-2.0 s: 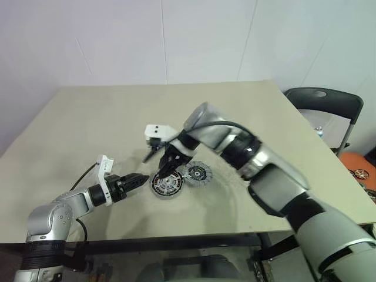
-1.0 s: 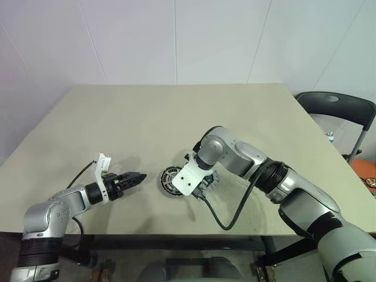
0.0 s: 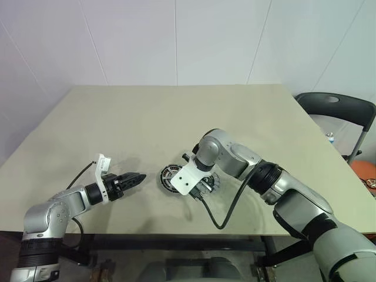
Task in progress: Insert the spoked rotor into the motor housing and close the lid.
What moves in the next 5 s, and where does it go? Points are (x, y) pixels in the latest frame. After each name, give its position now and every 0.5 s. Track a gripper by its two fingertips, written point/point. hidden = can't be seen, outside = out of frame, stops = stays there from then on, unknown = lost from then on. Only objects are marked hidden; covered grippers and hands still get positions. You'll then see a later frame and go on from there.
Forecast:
round gray housing lid: (206, 183) (209, 185) (212, 180) (211, 178) (211, 178) (211, 178) (211, 178) (212, 178) (212, 177) (209, 175) (198, 168)
left gripper: (146, 175)/(145, 176) (148, 173)/(147, 174) (147, 173)/(146, 175) (147, 172)/(146, 173) (147, 163)/(146, 164) stops
right gripper: (186, 173)/(200, 191) (185, 175)/(198, 189) (191, 170)/(200, 187) (194, 150)/(199, 164) (232, 149)/(228, 153) (239, 167)/(233, 171) (237, 178)/(233, 179) (232, 181)/(229, 183) (225, 181)/(223, 184) (218, 178)/(216, 182) (206, 163)/(204, 168)

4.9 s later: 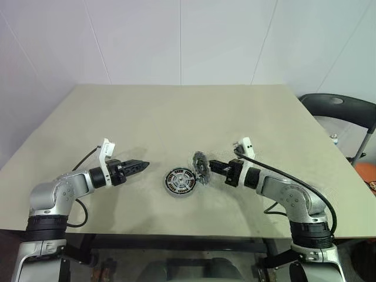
round gray housing lid: (201, 167) (189, 173) (179, 177) (179, 177) (179, 177) (178, 178) stops
left gripper: (150, 162)/(149, 163) (150, 164)/(149, 166) (150, 166)/(149, 167) (149, 166)/(148, 167) (148, 168)/(147, 169) (149, 169)/(147, 170) (149, 169)/(148, 170) (150, 170)/(149, 172) stops
right gripper: (209, 162)/(207, 167) (194, 168)/(192, 172) (182, 173)/(180, 176) (176, 166)/(175, 173) (173, 158)/(169, 173) (174, 161)/(168, 179) (174, 164)/(167, 185) (176, 168)/(166, 190) (174, 160)/(163, 182) (174, 160)/(164, 181) (175, 163)/(166, 182)

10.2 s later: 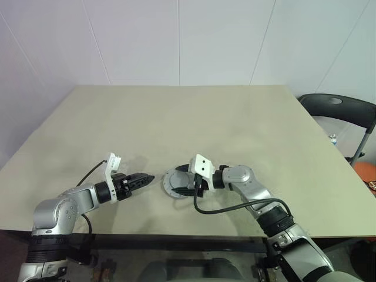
right gripper: (175, 169)/(172, 189) (174, 167)/(169, 187) (174, 167)/(169, 187) (176, 168)/(171, 187) (178, 168)/(173, 187) (180, 168)/(176, 188) (181, 171)/(178, 191) (181, 172)/(178, 193) (178, 169)/(173, 188) (179, 166)/(173, 184) (179, 166)/(173, 184)

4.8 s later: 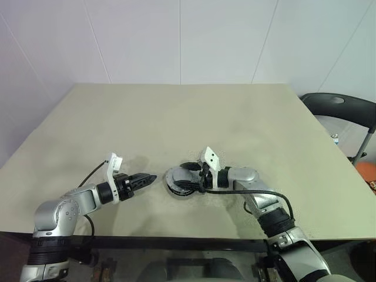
left gripper: (157, 176)/(156, 177) (156, 176)/(155, 177) (156, 177)/(154, 178) (155, 178)/(154, 179) (155, 178)/(154, 179) (157, 174)/(156, 175) (161, 170)/(160, 172) (170, 173)/(169, 174) (177, 174)/(176, 175) (184, 175)/(182, 176) (185, 175)/(183, 176)

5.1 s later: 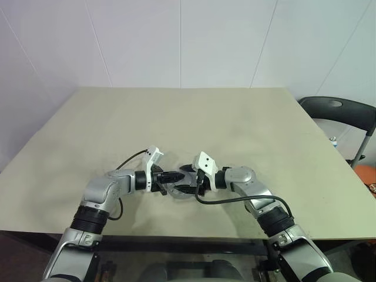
round gray housing lid: (182, 182) (183, 181) (186, 180) (186, 180) (186, 180) (186, 182) (185, 180) (186, 181) (184, 178) (182, 175) (182, 173)
left gripper: (184, 175)/(183, 176) (183, 172)/(182, 173) (180, 170)/(178, 171) (179, 169)/(177, 170) (176, 170)/(175, 171) (172, 176)/(171, 177) (172, 177)/(170, 179) (175, 176)/(173, 177) (173, 175)/(172, 176) stops
right gripper: (179, 168)/(174, 187) (184, 167)/(177, 187) (195, 144)/(185, 156) (200, 154)/(190, 163) (207, 172)/(199, 179) (211, 183)/(204, 189) (209, 182)/(201, 190) (193, 194)/(190, 199) (188, 190)/(185, 194) (183, 187)/(180, 189) (180, 184)/(177, 186)

